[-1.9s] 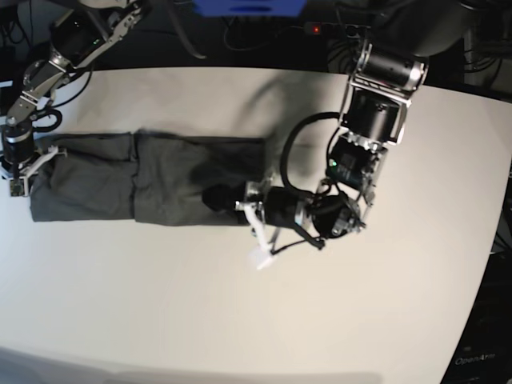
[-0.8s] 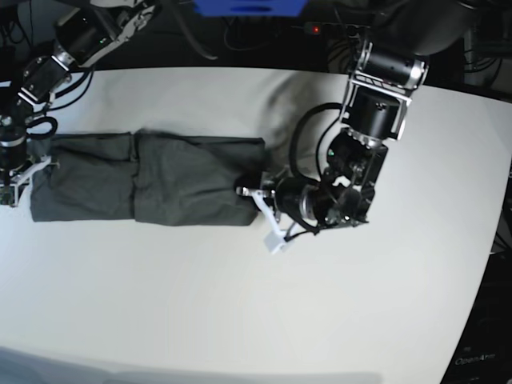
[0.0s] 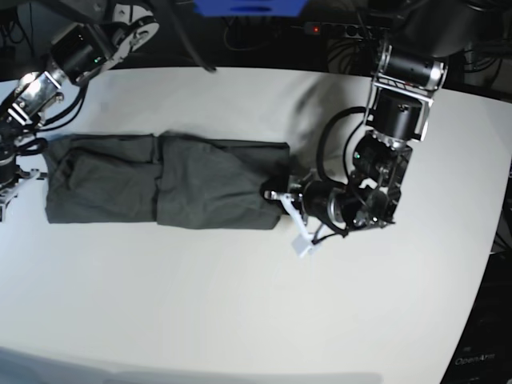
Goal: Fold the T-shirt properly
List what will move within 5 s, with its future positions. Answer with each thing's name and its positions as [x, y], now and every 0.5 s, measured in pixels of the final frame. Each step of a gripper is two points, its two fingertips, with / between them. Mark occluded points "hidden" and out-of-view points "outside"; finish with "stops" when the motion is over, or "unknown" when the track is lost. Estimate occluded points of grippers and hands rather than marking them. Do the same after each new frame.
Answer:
dark grey T-shirt: [167, 182] [186, 183] [189, 184] [192, 184] [192, 184] [194, 184] [200, 186] stops
robot's left gripper: [272, 191]/[271, 191] [296, 192]/[295, 192] [302, 193]/[302, 193] [303, 193]/[302, 193] [303, 193]/[303, 193] [306, 196]/[306, 196] [311, 198]/[310, 198] stops
robot's right gripper: [1, 207]/[1, 207] [12, 210]/[11, 210] [30, 201]/[30, 201] [64, 207]/[64, 207] [71, 214]/[55, 209] [66, 198]/[47, 190] [82, 198]/[63, 190] [96, 201]/[77, 194] [100, 197]/[92, 193] [94, 191]/[92, 191] [93, 197]/[90, 197]

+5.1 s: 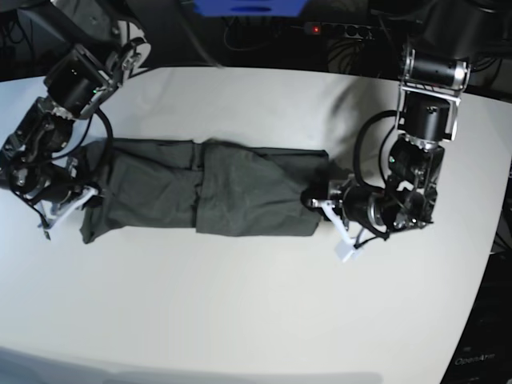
dark grey T-shirt: [204, 188] [218, 189] [228, 191] [237, 193] [243, 195] [249, 196] [250, 196] [256, 198] [262, 200] [266, 202] [270, 199]
robot's left gripper: [311, 198]/[311, 198] [311, 198]/[311, 198] [311, 198]/[311, 198] [311, 198]/[310, 198] [309, 198]/[308, 198] [309, 200]/[308, 200] [320, 221]/[319, 221] [355, 189]/[354, 189] [353, 189]/[352, 189] [345, 187]/[344, 187] [345, 188]/[344, 188]
robot's right gripper: [100, 200]/[98, 200] [133, 202]/[130, 202] [171, 207]/[168, 208] [203, 219]/[201, 220] [238, 234]/[236, 235] [250, 228]/[248, 229] [251, 228]/[249, 229] [252, 241]/[249, 242] [268, 245]/[265, 245] [276, 257]/[274, 257] [286, 245]/[284, 245]

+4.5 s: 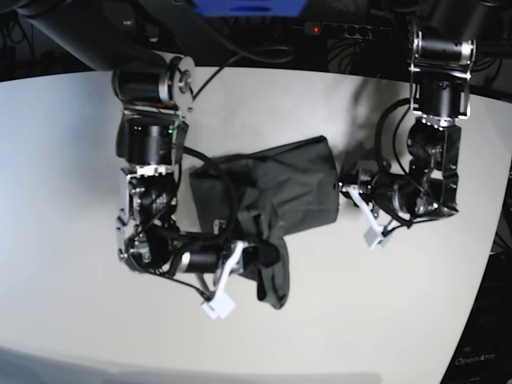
dark grey T-shirt: [266, 202] [270, 199] [274, 197] [281, 196] [286, 196] [289, 192] [291, 189] [291, 189] [291, 189] [291, 189] [287, 190]
robot's left gripper: [345, 187]/[344, 187] [345, 188]/[344, 188] [345, 188]/[344, 188] [345, 189]/[344, 189] [347, 188]/[346, 188] [350, 190]/[349, 189] [375, 188]/[375, 188] [392, 210]/[391, 210] [370, 211]/[369, 211] [343, 195]/[342, 195] [330, 183]/[329, 182]
robot's right gripper: [276, 257]/[274, 257] [286, 245]/[284, 245] [327, 235]/[325, 235] [331, 206]/[329, 207] [343, 201]/[341, 202] [342, 198]/[329, 205] [325, 198]/[311, 204] [298, 205]/[297, 205] [264, 202]/[263, 203] [264, 201]/[263, 202] [256, 201]/[255, 201]

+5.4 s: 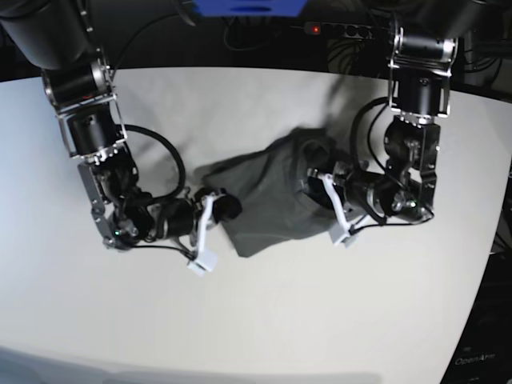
dark grey T-shirt: [275, 194] [274, 202] [258, 215] [240, 217] [230, 216] [227, 214] [229, 212] [235, 210] [237, 210] [236, 211] [232, 217]
robot's left gripper: [318, 181]/[317, 181] [320, 196]/[319, 196] [299, 221]/[298, 221] [265, 229]/[264, 228] [263, 230]/[262, 230] [266, 230]/[266, 229] [266, 230]/[265, 229] [282, 227]/[281, 227] [276, 225]/[275, 224] [274, 197]/[274, 197] [277, 209]/[276, 209]
robot's right gripper: [238, 209]/[238, 209] [233, 191]/[232, 192] [250, 171]/[249, 172] [268, 163]/[267, 164] [236, 187]/[235, 187] [189, 226]/[189, 226] [185, 262]/[184, 263] [188, 241]/[188, 242] [189, 244]/[189, 245] [192, 229]/[191, 230] [193, 225]/[192, 226]

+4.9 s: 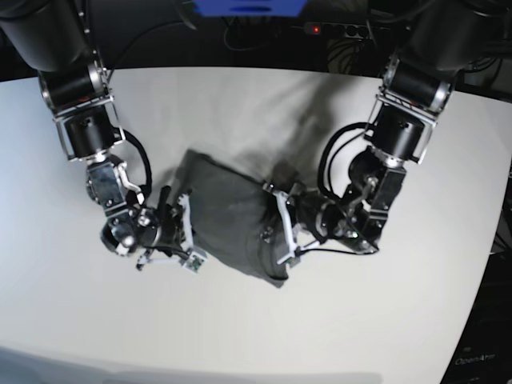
dark grey T-shirt: [233, 215] [231, 225] [215, 213] [198, 196] [194, 190] [193, 189] [193, 189] [194, 188] [198, 188] [205, 190] [206, 190]
robot's left gripper: [277, 205]/[276, 204] [284, 228]/[283, 227] [280, 239]/[279, 239] [255, 245]/[254, 245] [230, 261]/[229, 261] [251, 255]/[250, 254] [255, 233]/[254, 233] [253, 228]/[252, 228] [229, 232]/[228, 232] [216, 240]/[215, 239] [223, 243]/[222, 243]
robot's right gripper: [192, 227]/[191, 228] [188, 217]/[188, 218] [167, 195]/[167, 196] [152, 169]/[152, 170] [155, 164]/[155, 165] [129, 165]/[128, 166] [134, 162]/[134, 162] [142, 158]/[141, 159] [160, 155]/[160, 155] [191, 149]/[190, 150] [191, 148]/[190, 149]

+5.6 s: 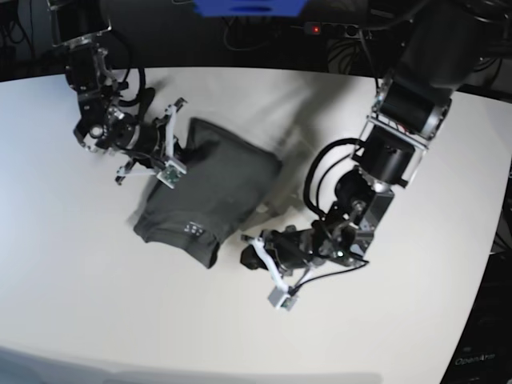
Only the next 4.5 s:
dark grey T-shirt: [207, 191] [201, 189] [194, 186] [189, 185] stops
robot's left gripper: [244, 262]/[243, 261] [260, 209]/[259, 208] [252, 184]/[251, 183] [236, 169]/[235, 169] [239, 164]/[239, 164] [256, 177]/[255, 177] [259, 168]/[259, 167] [314, 136]/[314, 136] [353, 104]/[352, 103] [348, 37]/[347, 36]
robot's right gripper: [179, 148]/[179, 149] [143, 155]/[143, 156] [105, 143]/[104, 144] [102, 130]/[101, 131] [102, 130]/[101, 131] [90, 126]/[90, 126] [72, 113]/[71, 114] [69, 76]/[68, 76] [51, 39]/[50, 39] outside

